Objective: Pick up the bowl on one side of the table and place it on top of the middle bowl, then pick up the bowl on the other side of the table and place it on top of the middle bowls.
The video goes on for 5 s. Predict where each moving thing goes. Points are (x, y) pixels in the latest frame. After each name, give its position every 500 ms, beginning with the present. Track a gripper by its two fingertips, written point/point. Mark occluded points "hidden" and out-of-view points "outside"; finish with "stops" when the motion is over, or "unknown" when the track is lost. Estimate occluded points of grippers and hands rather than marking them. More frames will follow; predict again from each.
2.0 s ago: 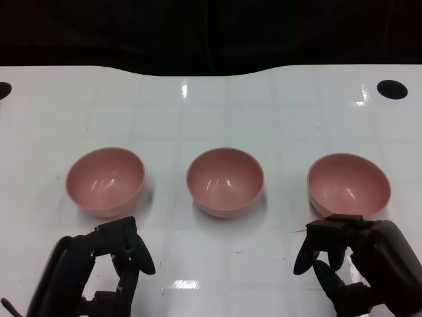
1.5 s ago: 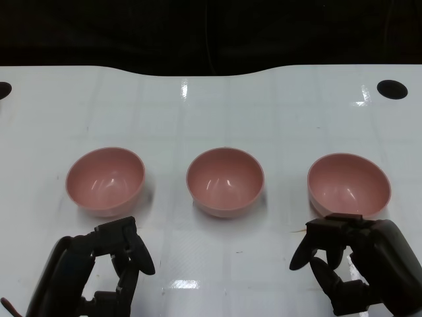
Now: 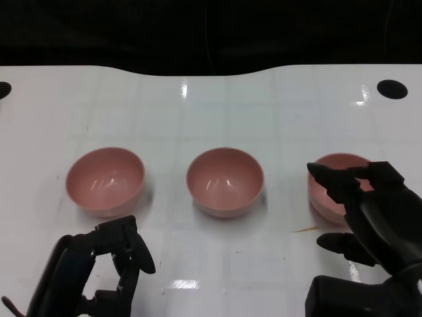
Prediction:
pink bowl: (349, 188) (348, 187) (347, 186) (345, 185) (341, 160) (316, 146) (279, 138) (241, 130) (234, 147) (231, 165) (225, 175)
left gripper: (134, 262)/(153, 273) (135, 261)/(154, 273) (136, 261)/(155, 272) (137, 260)/(156, 272) (140, 263)/(160, 275) (142, 265)/(161, 277) (143, 264)/(162, 276) (144, 264)/(163, 276) (145, 266)/(165, 278) (149, 266)/(169, 279) (152, 266)/(172, 278)
right gripper: (317, 240)/(307, 165) (320, 236)/(311, 176) (323, 232)/(314, 186) (326, 227)/(318, 197) (322, 200)/(318, 173) (302, 186)/(299, 160) (271, 181)/(267, 154) (240, 176)/(235, 148) (232, 194)/(226, 169) (231, 210)/(224, 185) (227, 216)/(209, 182)

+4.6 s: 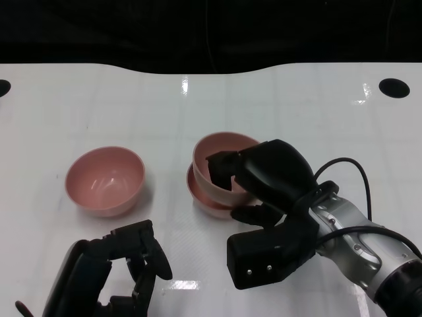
pink bowl: (231, 169) (224, 176) stops
left gripper: (150, 266)/(170, 279) (153, 265)/(173, 278) (155, 265)/(175, 279) (156, 265)/(176, 278) (155, 263)/(175, 276) (152, 260)/(172, 270) (159, 255)/(177, 245) (161, 253)/(166, 195) (137, 242)/(141, 172) (118, 234)/(121, 158) (115, 237)/(122, 177)
right gripper: (231, 213)/(224, 188) (226, 217)/(206, 180) (218, 220)/(193, 168) (223, 222)/(197, 163) (234, 227)/(209, 164) (259, 234)/(235, 183) (290, 242)/(266, 234) (309, 246)/(285, 255) (315, 247)/(296, 260) (318, 247)/(304, 264) (316, 248)/(302, 265)

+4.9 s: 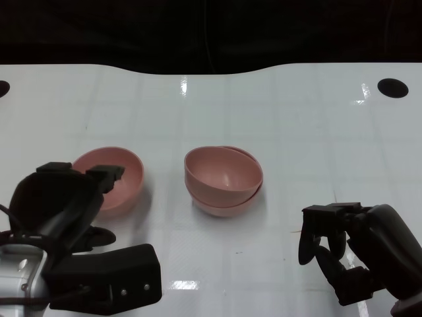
pink bowl: (105, 182) (105, 182) (97, 182) (103, 165) (116, 138) (154, 122) (189, 118) (204, 131) (214, 147) (217, 160) (217, 160)
left gripper: (115, 238)/(121, 174) (114, 236)/(123, 188) (112, 228)/(122, 190) (119, 205)/(128, 167) (129, 183)/(138, 141) (161, 168)/(170, 129) (188, 165)/(199, 127) (196, 175)/(210, 140) (200, 184)/(218, 155) (204, 191)/(234, 155) (213, 201)/(250, 139)
right gripper: (316, 247)/(301, 264) (316, 250)/(303, 266) (316, 251)/(303, 268) (316, 253)/(302, 269) (315, 253)/(302, 269) (314, 254)/(300, 270) (310, 256)/(296, 271) (306, 257)/(292, 273) (303, 258)/(290, 274) stops

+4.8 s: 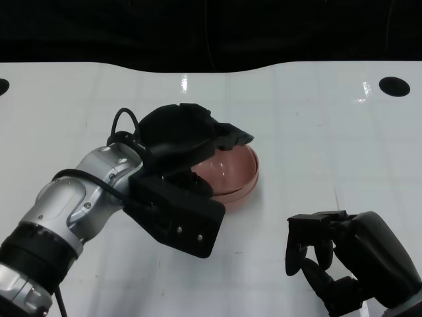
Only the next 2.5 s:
left gripper: (212, 193)/(253, 138) (213, 213)/(245, 141) (208, 210)/(227, 128) (178, 217)/(194, 178) (145, 232)/(171, 227) (130, 251)/(160, 258)

